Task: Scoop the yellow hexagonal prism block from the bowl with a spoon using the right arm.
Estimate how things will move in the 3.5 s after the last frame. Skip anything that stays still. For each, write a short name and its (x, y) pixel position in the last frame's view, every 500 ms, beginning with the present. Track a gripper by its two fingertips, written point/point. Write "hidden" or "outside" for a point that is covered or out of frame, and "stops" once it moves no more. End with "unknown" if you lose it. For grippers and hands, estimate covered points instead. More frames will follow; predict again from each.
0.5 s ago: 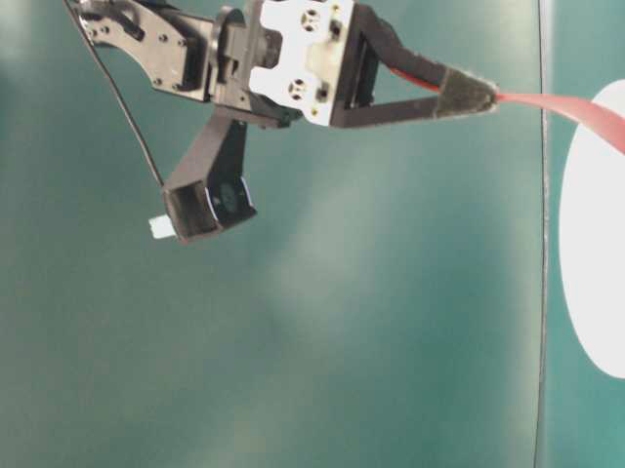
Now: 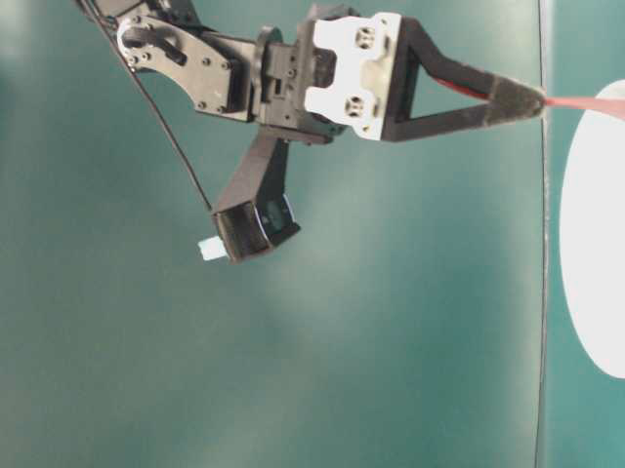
red plastic spoon: (566, 102) (569, 138) (571, 173) (582, 202) (598, 189) (598, 179) (595, 194) (552, 227)
yellow hexagonal prism block: hidden hidden hidden hidden hidden hidden (622, 268) (558, 294)
white bowl: (597, 229) (597, 229) (597, 229) (597, 231) (594, 244) (595, 236) stops
robot's right gripper: (539, 113)/(536, 112) (556, 140)/(550, 137) (558, 191)/(550, 181) (554, 219)/(545, 205) (580, 199)/(567, 187) (584, 188)/(569, 177) (569, 180)/(554, 171) (507, 174)/(498, 170)

